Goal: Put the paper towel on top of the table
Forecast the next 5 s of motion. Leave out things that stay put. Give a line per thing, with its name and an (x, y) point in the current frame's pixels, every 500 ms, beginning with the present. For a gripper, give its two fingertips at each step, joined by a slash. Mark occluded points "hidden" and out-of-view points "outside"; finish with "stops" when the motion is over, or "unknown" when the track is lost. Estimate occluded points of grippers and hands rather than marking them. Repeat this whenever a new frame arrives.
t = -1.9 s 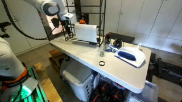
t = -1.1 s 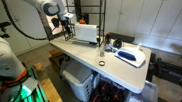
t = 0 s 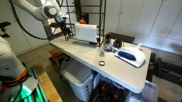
gripper: (71, 37)/(67, 36) (74, 35)/(71, 34) (75, 35)/(71, 34) (77, 35)/(74, 35) (78, 37)/(75, 37) (80, 37)/(77, 36) (81, 37)/(79, 37) (79, 36)/(77, 36) stops

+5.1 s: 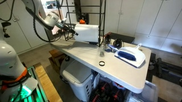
white paper towel: (87, 33) (87, 35) (87, 37) (87, 39) (88, 41) (88, 41) (87, 42) (88, 42) (88, 47) (86, 51) (86, 50)
gripper: (78, 35)/(78, 35) (76, 37)/(76, 37) (78, 40)/(78, 40) (78, 43)/(78, 43) (78, 44)/(78, 44) (77, 45)/(77, 45) (77, 45)/(77, 45) (78, 47)/(78, 47) (79, 55)/(79, 55) (79, 55)/(79, 55) (79, 50)/(79, 51)

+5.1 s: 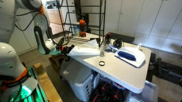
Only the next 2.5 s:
gripper: (79, 49)/(79, 49) (77, 44)/(77, 47) (74, 39)/(73, 46) (73, 38)/(70, 45) (71, 35)/(67, 41) (71, 33)/(65, 39)

